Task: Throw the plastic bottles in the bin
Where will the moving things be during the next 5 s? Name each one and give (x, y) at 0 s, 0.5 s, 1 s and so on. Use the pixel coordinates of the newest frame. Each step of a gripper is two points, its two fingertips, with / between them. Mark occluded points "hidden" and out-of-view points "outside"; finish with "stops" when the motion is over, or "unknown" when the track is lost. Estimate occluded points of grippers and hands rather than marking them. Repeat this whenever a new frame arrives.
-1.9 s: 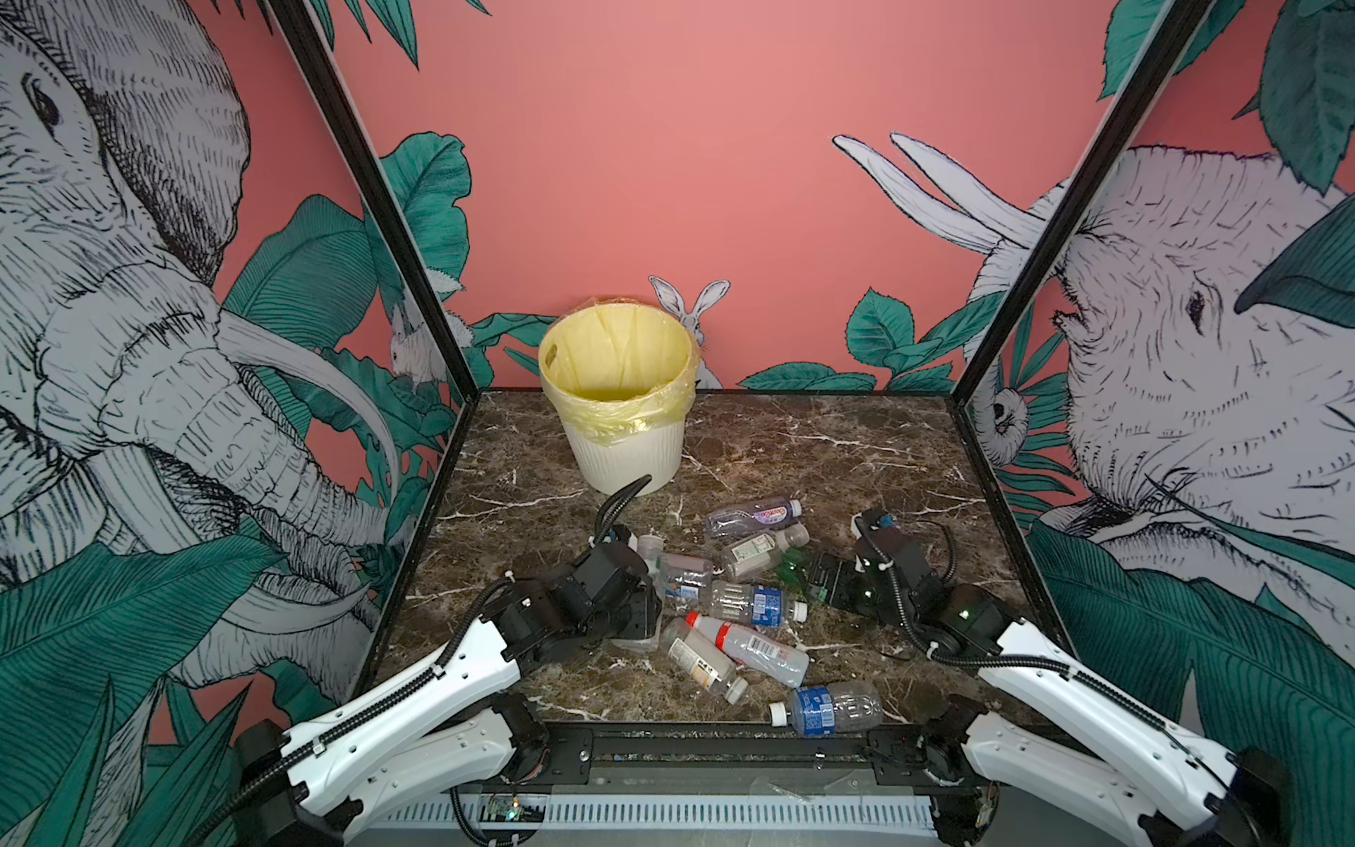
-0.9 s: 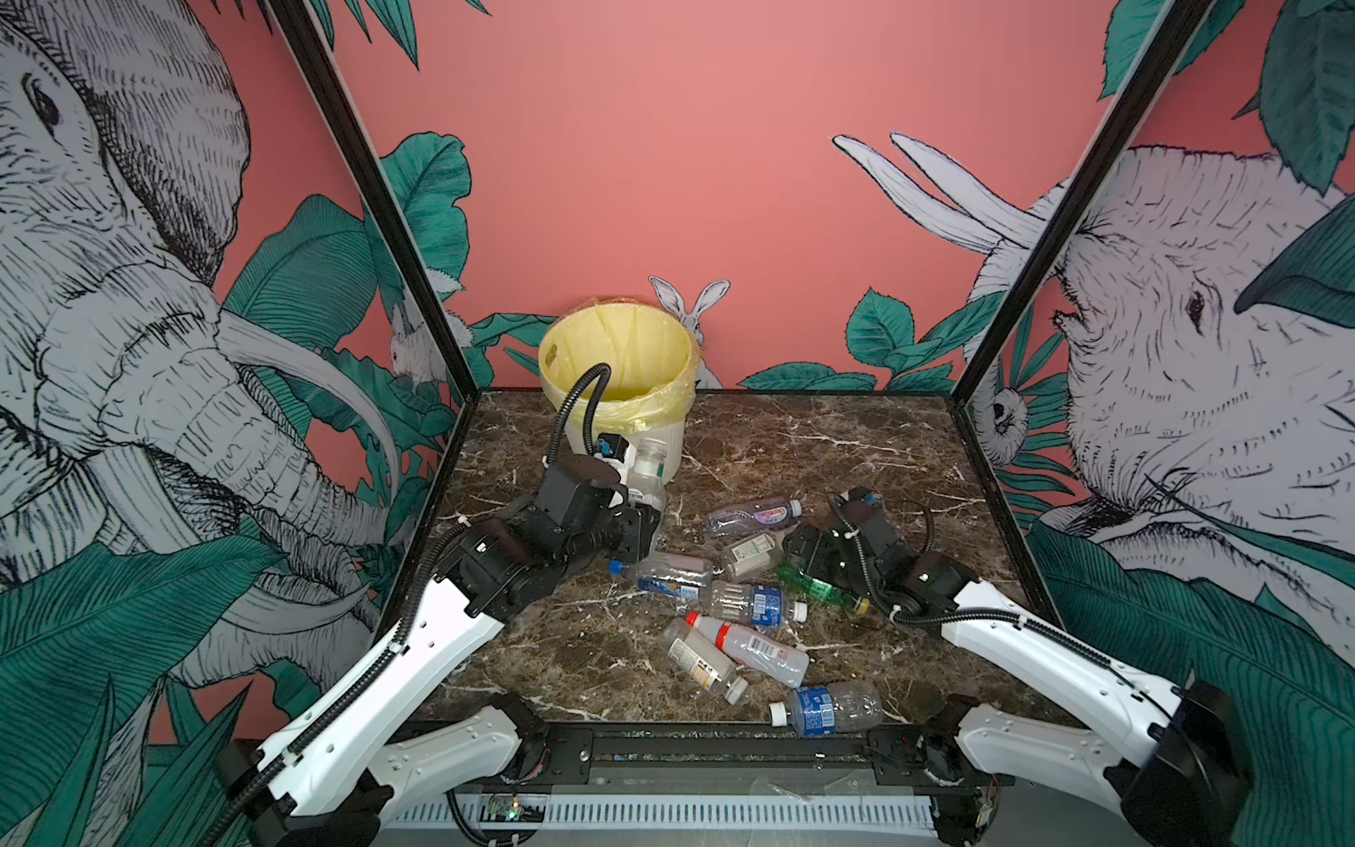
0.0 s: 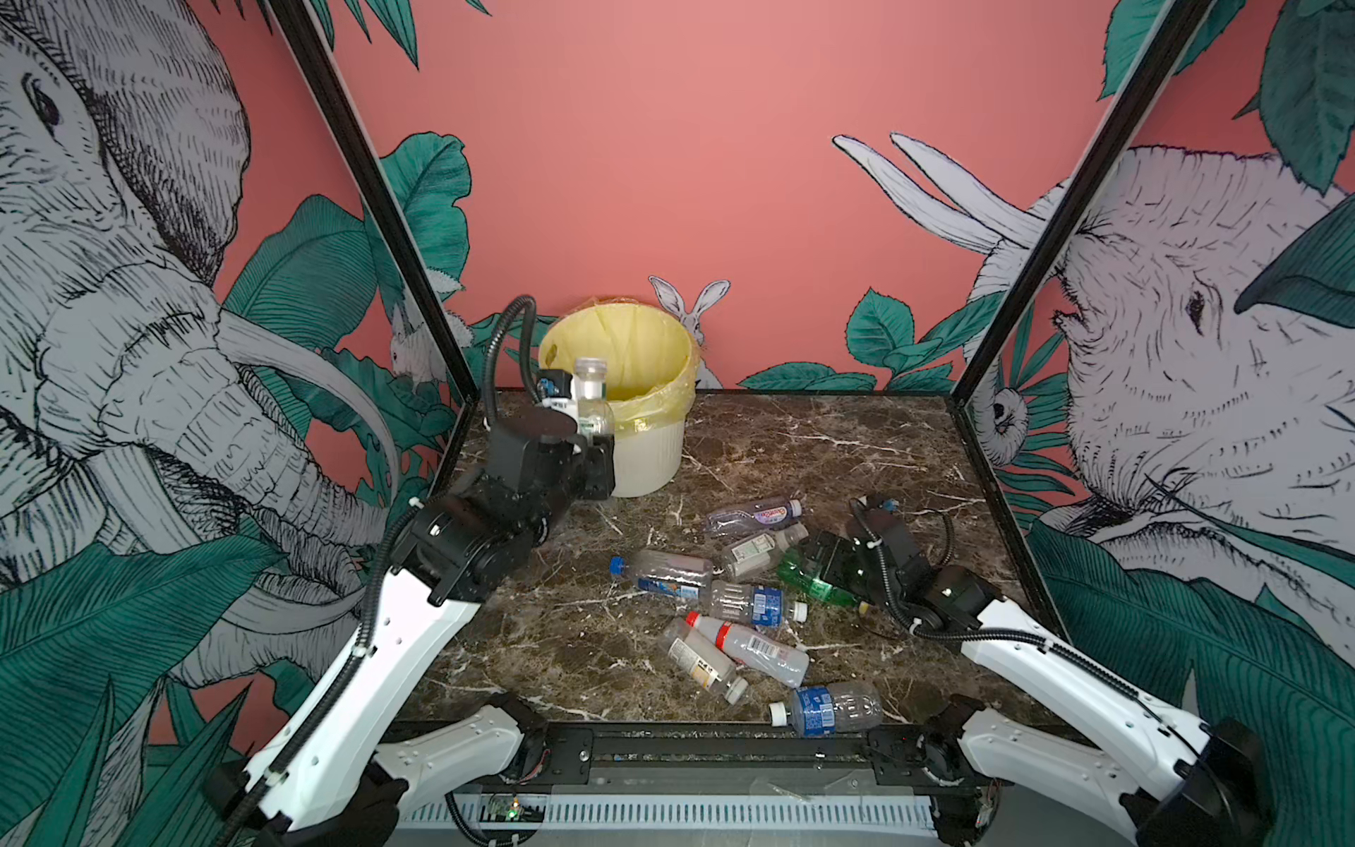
clear square bottle with white cap: (595, 417) (616, 373) hidden hidden hidden hidden hidden hidden hidden hidden hidden
robot's left gripper: (569, 437)/(607, 437) (571, 314)/(623, 297) (592, 354)/(642, 337) (630, 409)/(679, 401) (644, 465)/(691, 462) (642, 514)/(688, 514) (638, 543)/(684, 543) (627, 554)/(675, 558) stops
robot's right gripper: (801, 544)/(846, 565) (815, 544)/(860, 566) (839, 560)/(885, 585) (842, 572)/(891, 597) (827, 572)/(882, 582) (812, 573)/(866, 576) (808, 575)/(861, 571) (797, 571)/(846, 555) (788, 575)/(833, 555) (788, 578)/(833, 562) (802, 592)/(844, 582)

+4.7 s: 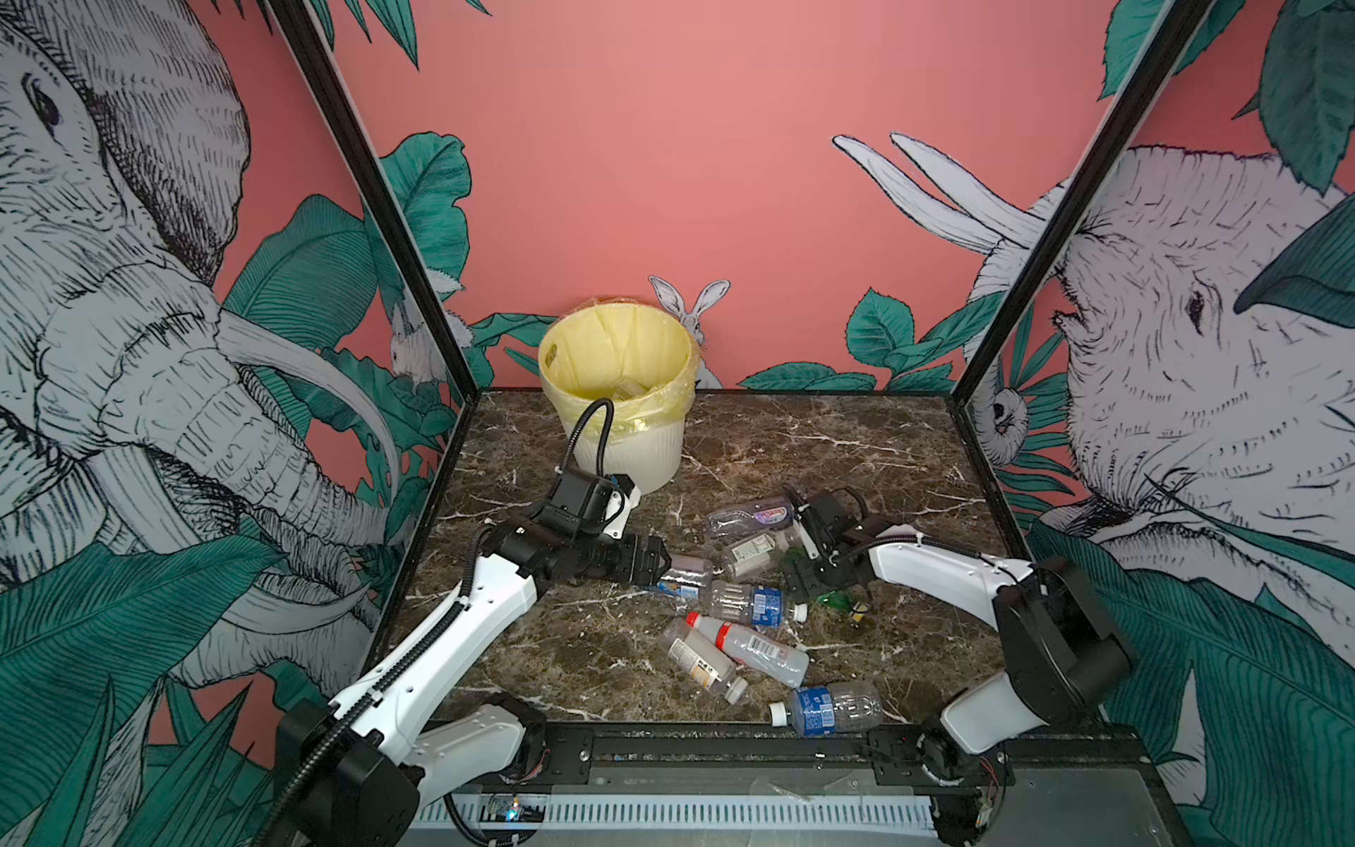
green bottle with yellow cap: (819, 580) (825, 582) (829, 583) (834, 580) (837, 564) (827, 541) (807, 517) (783, 495) (757, 474) (752, 453) (673, 391)
robot's right gripper: (793, 587)/(838, 573) (803, 587)/(843, 579) (814, 584)/(844, 580) (818, 577)/(846, 576) (821, 564)/(848, 565) (807, 537)/(832, 540) (793, 513)/(813, 518) (766, 495)/(784, 499) (742, 471)/(758, 477) (750, 473)/(765, 479) (663, 315)/(687, 327)

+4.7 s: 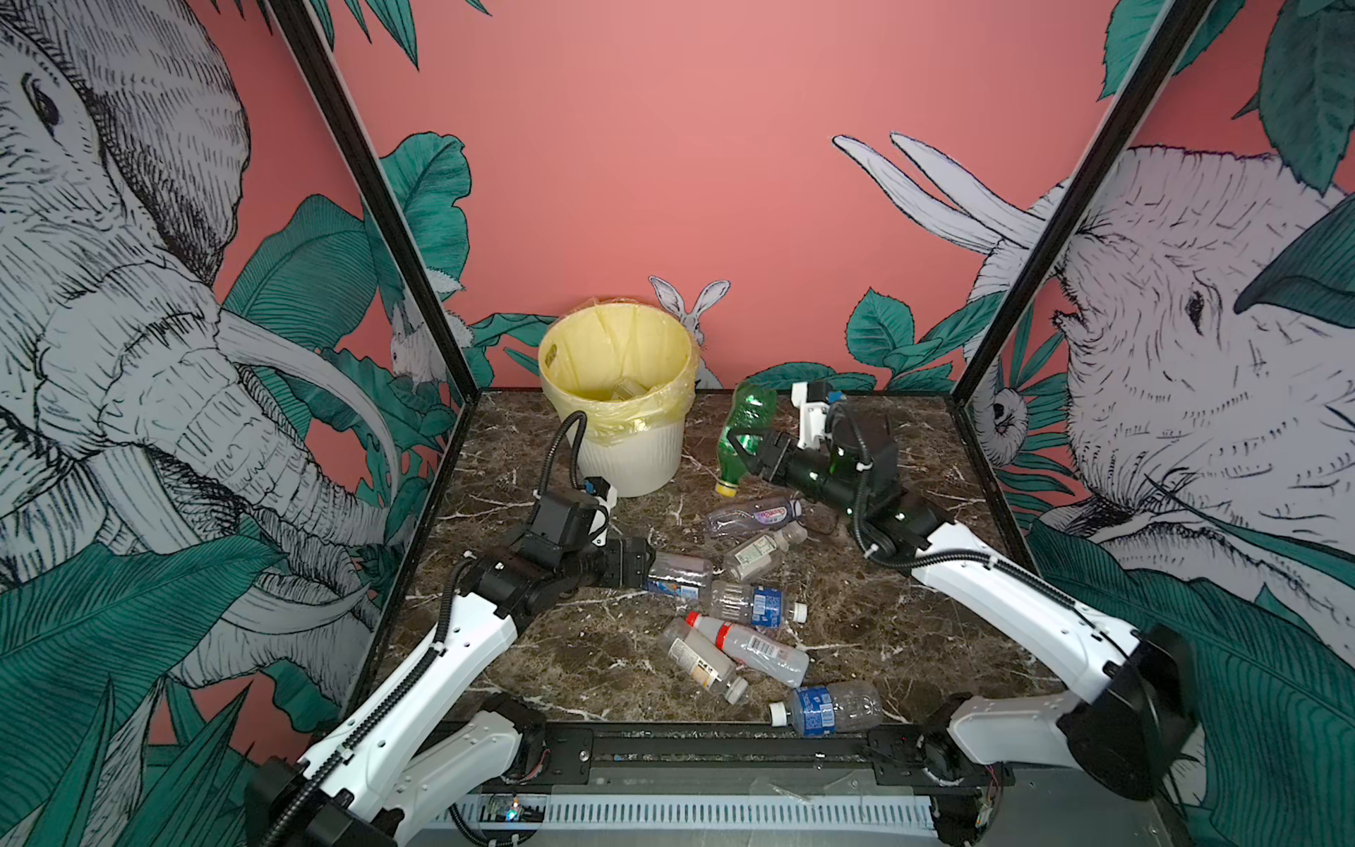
green bottle with yellow cap: (743, 436) (612, 352) hidden hidden hidden hidden hidden hidden hidden hidden hidden
robot's left gripper: (601, 552)/(652, 554) (598, 557)/(649, 558) (604, 554)/(653, 560) (623, 551)/(669, 562) (672, 581)/(716, 609) (718, 591)/(758, 635) (758, 625)/(795, 681) (783, 655)/(818, 719) (797, 683)/(829, 749) (798, 694)/(828, 758) (800, 692)/(823, 741)
robot's right gripper: (728, 436)/(743, 441) (625, 286)/(659, 303) (690, 354)/(728, 367) (767, 456)/(808, 470) (822, 509)/(865, 528) (853, 544)/(895, 569) (868, 567)/(909, 594) (889, 586)/(929, 615) (898, 594)/(940, 624) (901, 594)/(943, 624) (909, 594)/(951, 626)

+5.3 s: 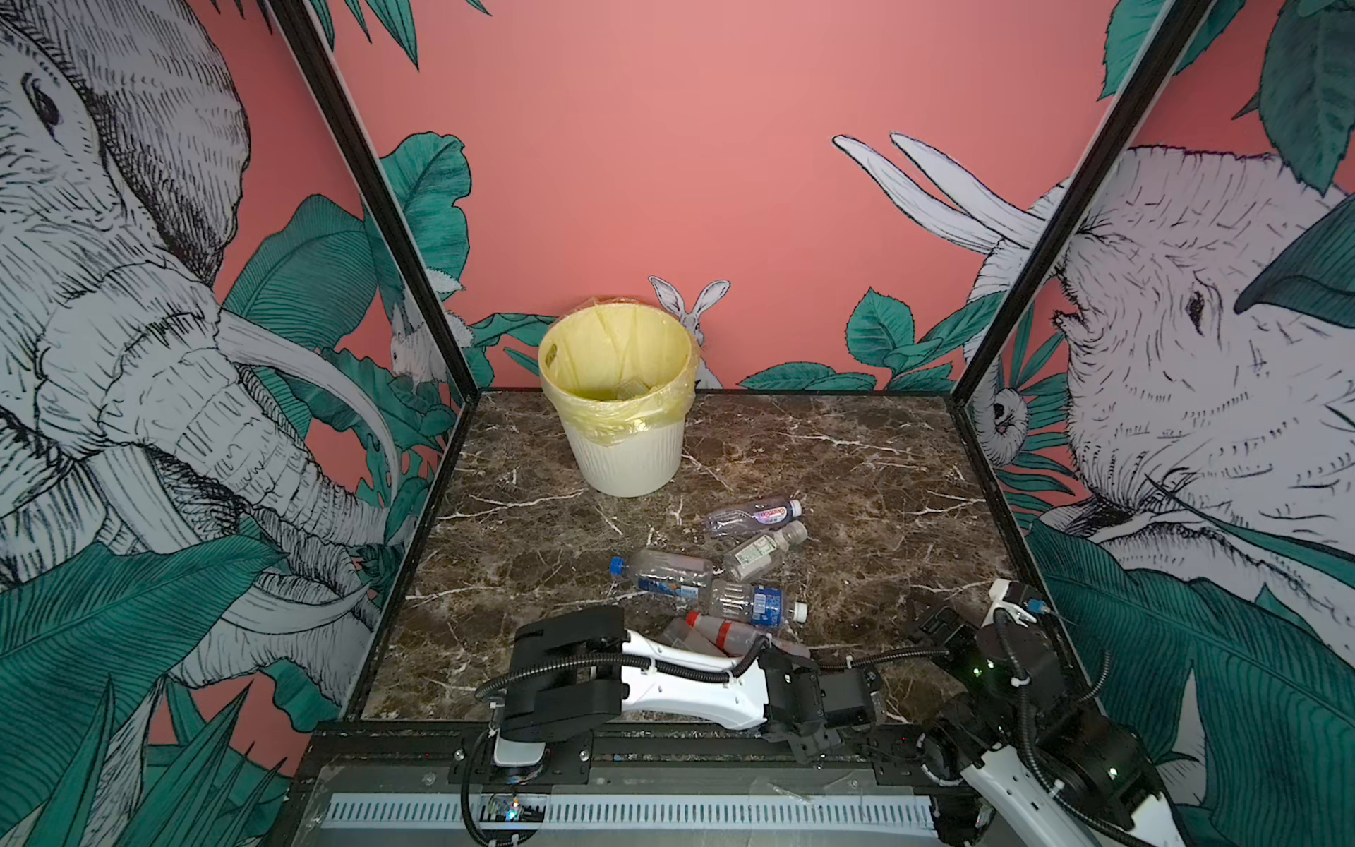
blue-label bottle with white cap: (830, 709) (835, 686) (808, 618) (723, 553) (652, 531) (599, 521) (586, 516) (579, 468) (590, 357) hidden hidden
robot's left gripper: (805, 696)/(824, 734) (815, 679)/(835, 717) (773, 600)/(800, 629) (684, 545)/(713, 564) (614, 537)/(645, 545) (570, 534)/(602, 531) (572, 535)/(599, 525) (555, 495)/(585, 486) (556, 353)/(608, 343) (557, 344)/(612, 330) (579, 434)/(632, 426)
robot's right gripper: (911, 595)/(953, 627) (911, 595)/(953, 627) (906, 590)/(949, 622) (875, 590)/(918, 619) (858, 570)/(901, 599) (820, 564)/(864, 588) (809, 564)/(852, 587) (811, 566)/(853, 591) (814, 571)/(854, 597) (833, 578)/(871, 606) (826, 592)/(867, 621)

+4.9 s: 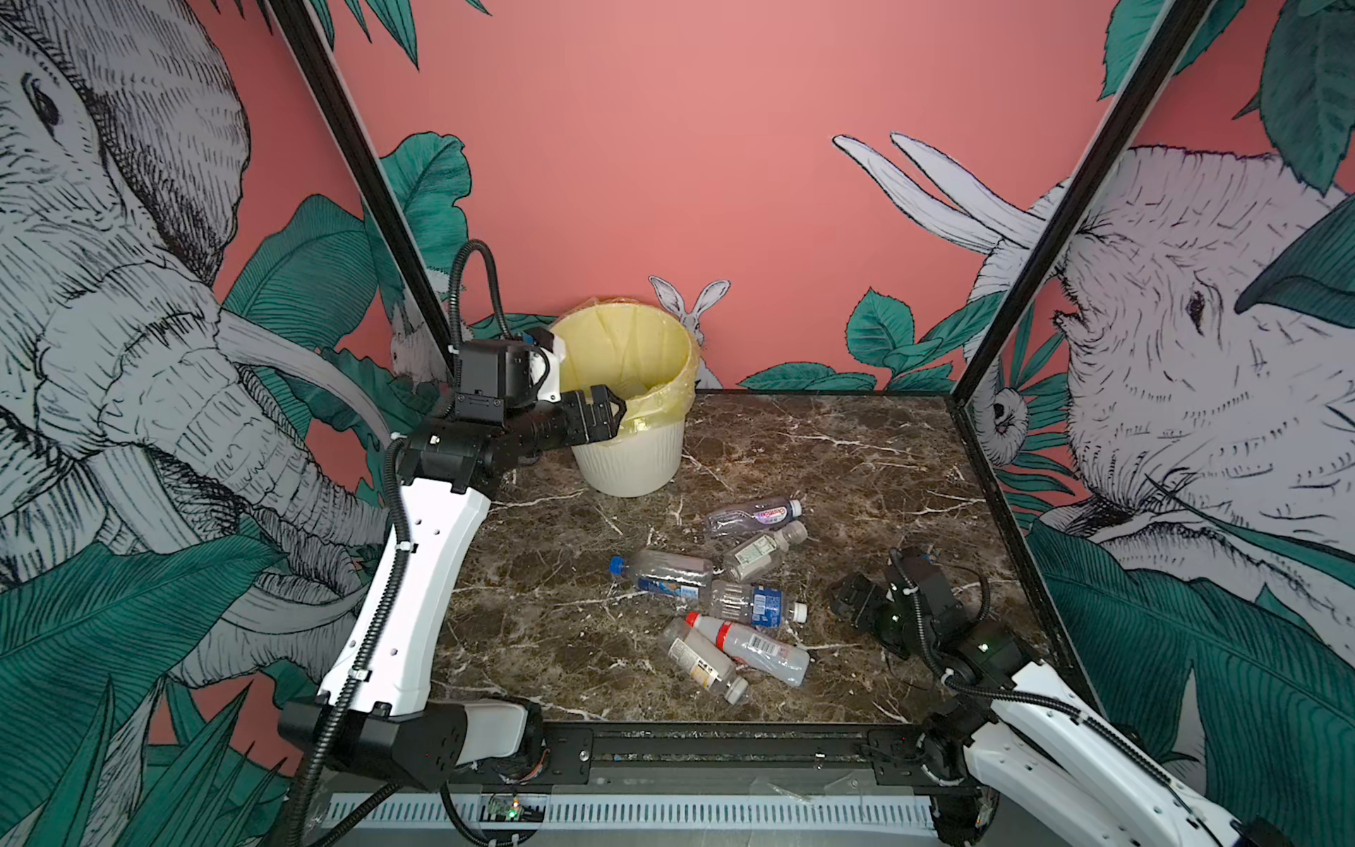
bottle with white and orange label: (703, 661) (703, 661) (703, 661) (703, 661) (703, 661) (703, 661) (703, 661) (702, 661) (698, 663) (696, 656) (693, 625)
robot's left gripper: (569, 416)/(623, 406) (587, 481)/(640, 478) (594, 529)/(644, 527) (591, 556)/(640, 554) (584, 562)/(634, 559) (574, 570)/(625, 565) stops
robot's right gripper: (829, 590)/(869, 619) (813, 595)/(859, 620) (778, 595)/(829, 614) (718, 606)/(771, 604) (693, 634)/(743, 615) (673, 656)/(717, 629) (673, 660)/(710, 637) (675, 669)/(710, 647) (673, 671)/(700, 654) (665, 663)/(690, 647) (654, 638)/(680, 627)

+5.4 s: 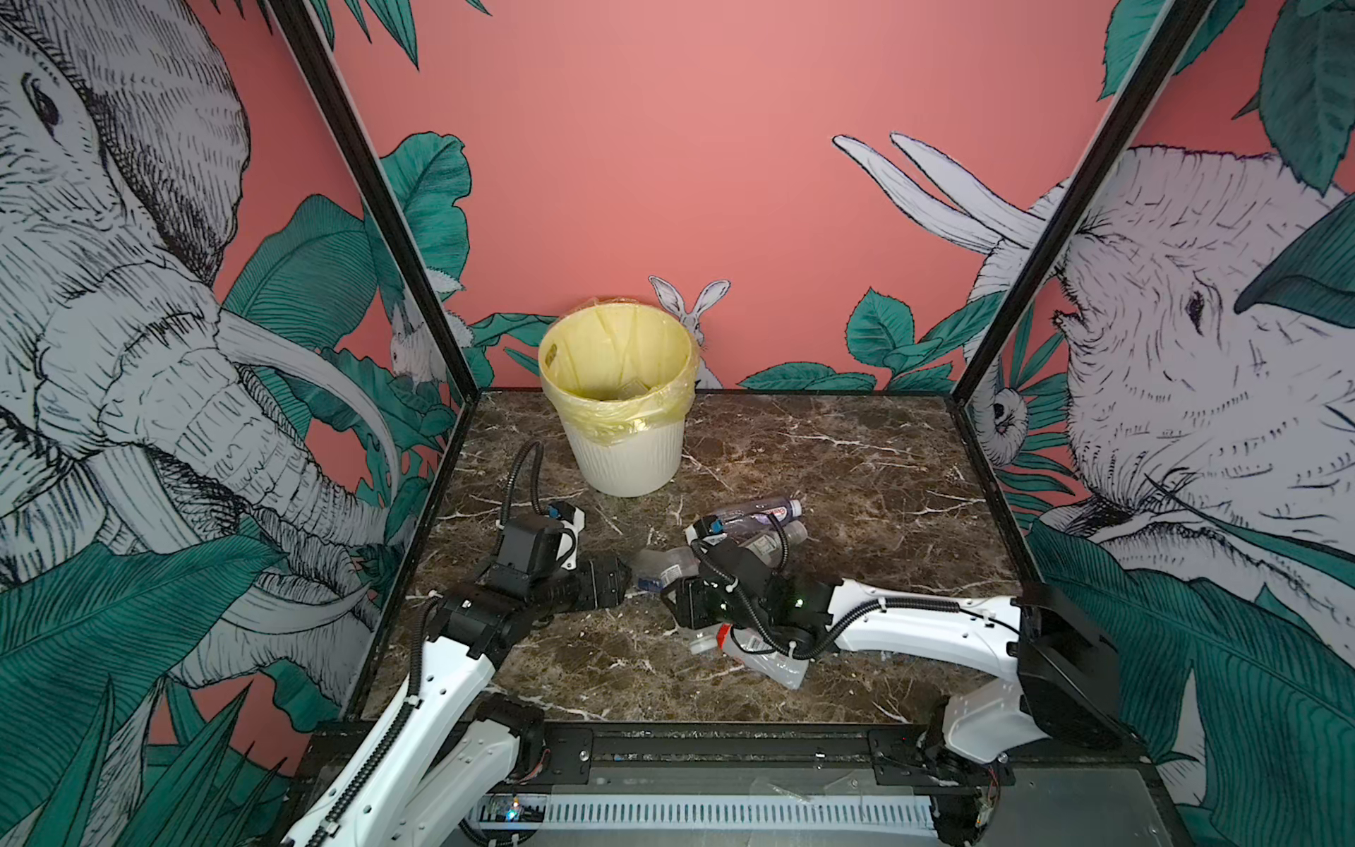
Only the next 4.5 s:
bottle with white and orange label: (690, 599) (705, 555) (719, 517) (695, 462) (646, 397) (597, 474) (550, 528) (520, 526) (512, 513) (510, 504)
robot's left gripper: (578, 580)/(628, 573) (579, 583)/(628, 574) (578, 584)/(628, 574) (577, 583)/(626, 574) (580, 587)/(628, 576) (578, 586)/(626, 574) (568, 584)/(617, 566) (524, 572)/(574, 537) (492, 553)/(517, 499) (505, 519)/(512, 471)
robot's right gripper: (664, 594)/(689, 589) (680, 548)/(703, 548) (691, 492)/(712, 494) (722, 499)/(742, 499) (638, 364)/(671, 360) (628, 326)/(678, 327) (682, 421)/(729, 415) (730, 490)/(776, 490) (752, 511)/(799, 513) (777, 512)/(827, 514)

